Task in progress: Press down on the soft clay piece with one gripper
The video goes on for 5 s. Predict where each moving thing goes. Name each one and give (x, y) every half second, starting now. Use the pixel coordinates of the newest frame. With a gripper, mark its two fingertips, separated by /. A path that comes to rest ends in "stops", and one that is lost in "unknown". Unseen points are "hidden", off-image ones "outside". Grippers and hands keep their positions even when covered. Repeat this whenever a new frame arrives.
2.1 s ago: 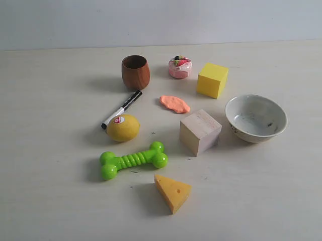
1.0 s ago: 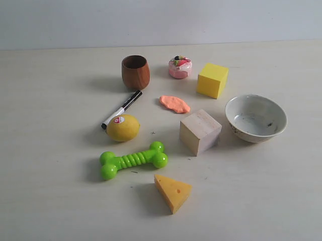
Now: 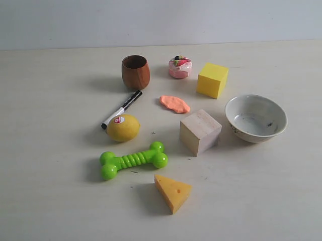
robot's right gripper: outside outside outside (199, 38)/(199, 37) (181, 49)/(182, 49) (186, 59)/(186, 59) (182, 84)/(182, 84) (180, 95)/(180, 95) (173, 96)/(174, 95) (175, 100)/(175, 100) (175, 105)/(175, 104)

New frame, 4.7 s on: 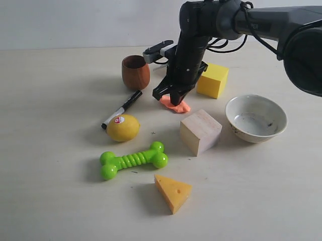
robot's right gripper: (175, 104)/(175, 104) (175, 107)/(175, 107) (174, 109)/(175, 109) (174, 110)/(174, 110) (172, 111)/(176, 109) (170, 110)/(176, 107) (169, 108)/(176, 104) (167, 105)/(177, 100) (165, 104)/(172, 101) (166, 105)/(166, 105) (167, 69)/(167, 69)

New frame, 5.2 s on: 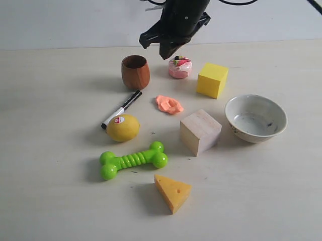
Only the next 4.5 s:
robot's right gripper: (164, 56)/(164, 56) (180, 42)/(180, 42) (231, 9)/(232, 9) outside outside outside outside outside stops

